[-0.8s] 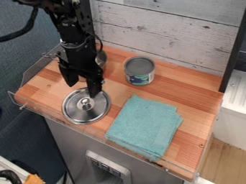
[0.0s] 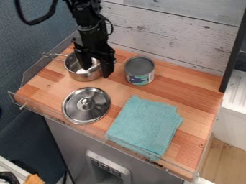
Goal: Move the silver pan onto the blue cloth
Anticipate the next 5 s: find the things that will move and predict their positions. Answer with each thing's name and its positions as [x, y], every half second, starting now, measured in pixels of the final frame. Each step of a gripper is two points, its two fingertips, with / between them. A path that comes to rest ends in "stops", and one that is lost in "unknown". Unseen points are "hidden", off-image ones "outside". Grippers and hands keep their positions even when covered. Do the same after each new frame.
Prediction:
silver pan: [83, 66] [84, 65] [83, 65] [77, 63] [93, 82] [119, 107] [135, 121] [140, 122] stops
black robot gripper: [87, 69]/[106, 77] [92, 71]/[105, 78] [95, 72]/[102, 77] [92, 68]/[98, 73] [111, 91]/[117, 96] [135, 123]/[141, 130] [145, 137]/[151, 146] [147, 138]/[157, 150] [136, 116]/[160, 132] [130, 104]/[158, 121] [128, 103]/[156, 120]

